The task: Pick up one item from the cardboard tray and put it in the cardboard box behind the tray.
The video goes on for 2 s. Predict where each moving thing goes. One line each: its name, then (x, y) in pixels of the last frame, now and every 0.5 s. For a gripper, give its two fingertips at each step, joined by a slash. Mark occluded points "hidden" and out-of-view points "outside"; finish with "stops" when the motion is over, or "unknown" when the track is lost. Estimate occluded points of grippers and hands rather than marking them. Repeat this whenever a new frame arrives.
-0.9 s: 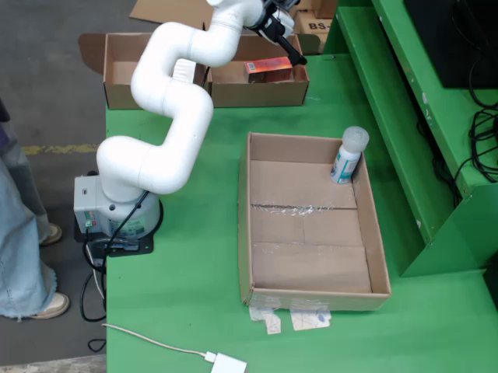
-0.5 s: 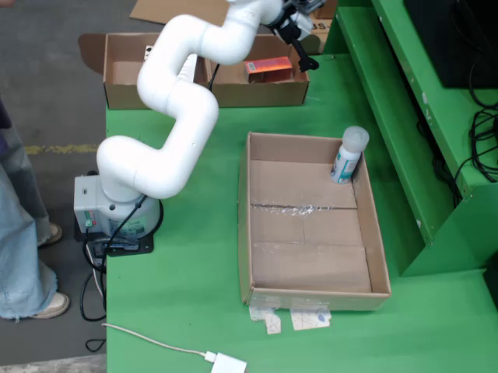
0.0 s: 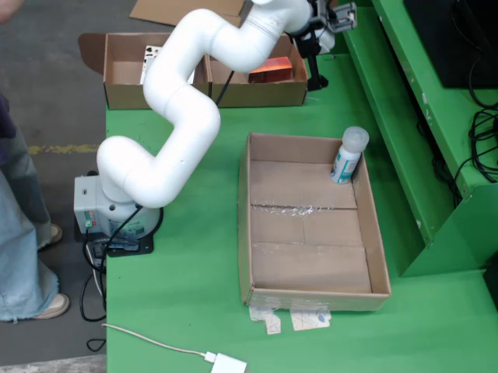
robot gripper: (321, 54)/(318, 43) (310, 77)/(310, 66) (290, 93)/(292, 83) (271, 110)/(274, 100) (255, 121)/(259, 111)

